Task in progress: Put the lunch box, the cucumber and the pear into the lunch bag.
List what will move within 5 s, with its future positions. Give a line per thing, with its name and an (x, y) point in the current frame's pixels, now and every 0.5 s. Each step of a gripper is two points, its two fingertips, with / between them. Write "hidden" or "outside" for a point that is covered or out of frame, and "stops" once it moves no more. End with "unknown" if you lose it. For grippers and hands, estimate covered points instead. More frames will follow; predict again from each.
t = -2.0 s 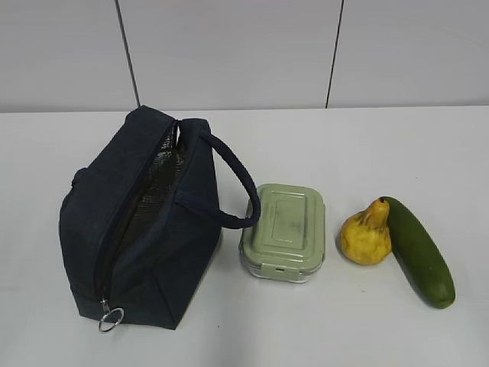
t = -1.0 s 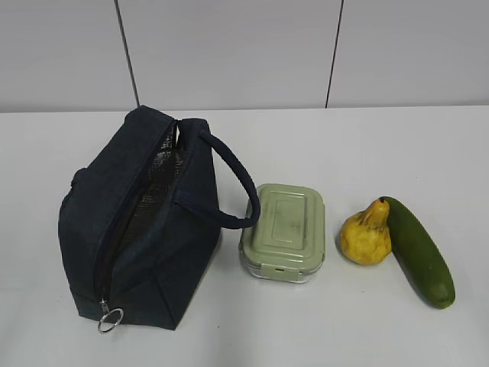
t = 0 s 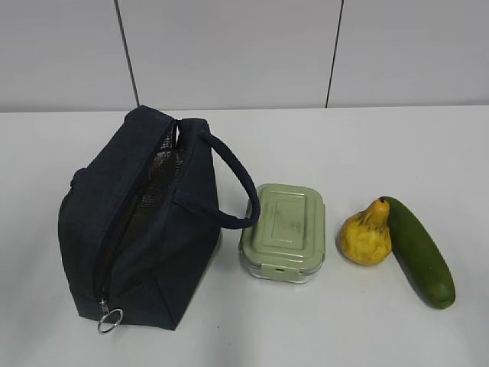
green cucumber: (419, 252) (419, 252) (419, 252) (419, 252) (419, 252) (419, 252) (420, 252) (420, 251) (422, 233) (375, 141) (189, 141)
robot's left gripper: outside (5, 216)/(21, 220) (56, 209)/(72, 213) (98, 218)/(102, 219) (104, 211)/(105, 211) stops
robot's right gripper: outside outside (478, 261)/outside (436, 237)/(471, 232) (431, 250)/(463, 244) (430, 265)/(462, 257) (417, 265)/(449, 256) (410, 275)/(441, 266) (420, 265)/(447, 257) (318, 147)/(347, 143) (104, 154)/(139, 154)

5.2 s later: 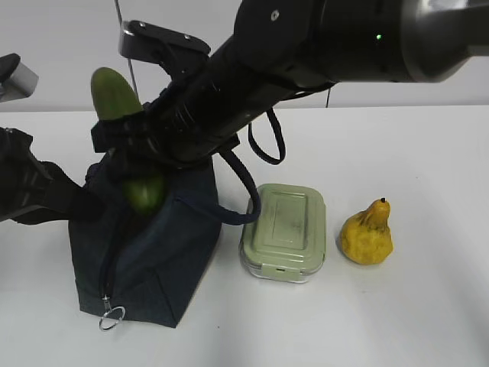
green cucumber: (129, 141) (168, 163) (174, 184) (160, 198) (157, 200) (157, 200) (157, 200) (157, 200) (157, 202) hidden hidden
yellow pear: (366, 235) (366, 235) (366, 235) (366, 235) (366, 235) (367, 234) (358, 214) (271, 118) (167, 168) hidden hidden
robot's right gripper: (112, 177)/(146, 175) (159, 206)/(190, 200) (159, 207)/(209, 193) (242, 141)/(285, 122) (355, 201)/(394, 193) (352, 221)/(389, 213) (369, 216)/(384, 213) (251, 93)/(266, 90) (173, 176)/(189, 169) (177, 134)/(222, 120) (314, 195)/(347, 204)

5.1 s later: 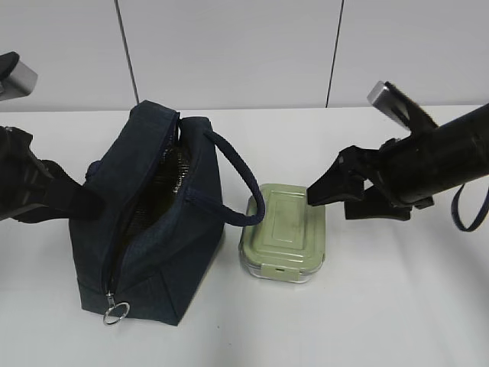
dark blue lunch bag: (151, 216) (151, 216) (151, 216) (151, 216) (151, 216) (158, 216) (165, 216) (154, 216) (157, 215) (157, 215) (236, 206)
yellow pear: hidden hidden hidden hidden hidden hidden (145, 256) (136, 252) (136, 248) (136, 248) (203, 241)
green-lidded lunch box: (283, 232) (286, 230) (291, 227) (306, 166) (222, 90) (184, 130) (206, 197) (188, 197) (189, 198) (189, 198) (267, 197)
robot's left gripper: (103, 208)/(103, 208) (103, 208)/(103, 208) (103, 209)/(103, 209) (103, 209)/(103, 209) (103, 209)/(103, 209) (102, 210)/(102, 210) (103, 209)/(103, 209) (102, 207)/(102, 207) (102, 207)/(102, 207) (103, 211)/(103, 211) (168, 191)/(168, 191)
robot's right gripper: (305, 202)/(336, 214) (293, 222)/(320, 239) (291, 227)/(305, 239) (356, 171)/(370, 182) (236, 47)/(252, 64) (178, 128)/(197, 136) (211, 187)/(232, 190) (158, 134)/(190, 141) (200, 147)/(233, 149) (219, 175)/(231, 175) (312, 167)/(312, 167)

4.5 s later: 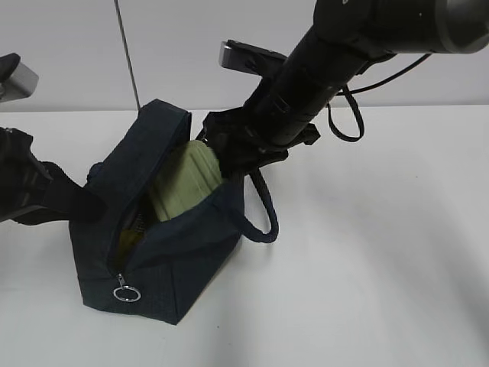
dark blue lunch bag: (157, 215) (240, 205) (244, 214) (247, 214) (250, 214) stops
yellow pear: (136, 248) (206, 240) (205, 243) (209, 246) (214, 248) (214, 249) stops
green-lidded lunch box: (189, 198) (270, 197) (273, 204) (277, 206) (281, 208) stops
robot's left gripper: (103, 211)/(103, 211) (169, 190)/(169, 190) (160, 180)/(182, 186) (121, 155)/(146, 166) (108, 170)/(133, 181) (108, 169)/(133, 181) (109, 169)/(133, 179) stops
robot's right gripper: (222, 175)/(231, 175) (313, 168)/(313, 167) (279, 152)/(315, 149) (258, 152)/(298, 140) (227, 334)/(260, 302) (192, 348)/(219, 316) (197, 336)/(224, 310) (183, 324)/(210, 298) (191, 329)/(208, 312) (187, 326)/(204, 310) (208, 306)/(209, 305)

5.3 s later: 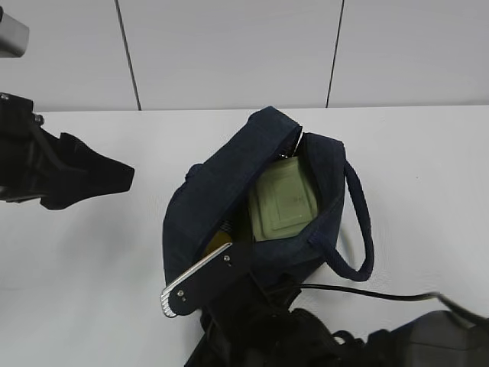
dark blue lunch bag: (254, 216) (256, 215) (251, 210) (247, 207) (247, 207) (248, 207) stops
robot's left gripper: (108, 167)/(132, 177) (105, 176)/(124, 189) (121, 191)/(135, 210) (138, 196)/(149, 217) (160, 202)/(170, 224) (176, 208)/(180, 219) (181, 217)/(181, 218) (189, 231)/(189, 231) (190, 229)/(190, 229) (188, 232)/(188, 232) (186, 240)/(186, 240)
robot's right gripper: (203, 320)/(204, 319) (206, 308)/(206, 307) (191, 253)/(192, 252) (190, 228)/(190, 227) (192, 219)/(192, 219) (192, 219)/(193, 219) (194, 211)/(195, 211) (214, 185)/(214, 185) (235, 151)/(236, 150) (231, 106)/(232, 106) (243, 115)/(244, 114)

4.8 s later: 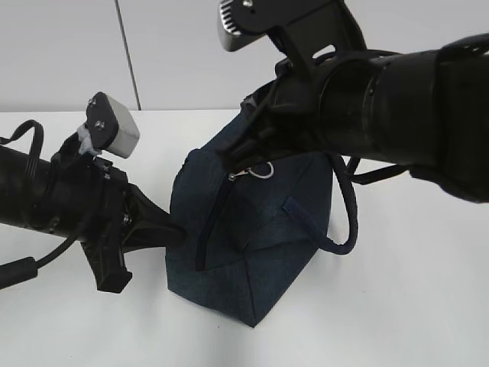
robot's left gripper: (187, 236)/(187, 236) (186, 236)/(187, 239) (187, 230)/(190, 238) (187, 229)/(191, 238) (187, 230)/(191, 239) (187, 229)/(190, 239) (187, 229)/(190, 239) (187, 229)/(190, 239) (188, 231)/(188, 232) (188, 230)/(188, 231) (189, 225)/(189, 225)
robot's right gripper: (242, 116)/(242, 116) (235, 103)/(262, 93) (249, 251)/(274, 225) (229, 256)/(252, 227) (222, 249)/(246, 221) (216, 246)/(236, 223) (215, 254)/(232, 235) (234, 225)/(235, 224) (237, 193)/(238, 193) (236, 192)/(237, 191) (242, 158)/(243, 157)

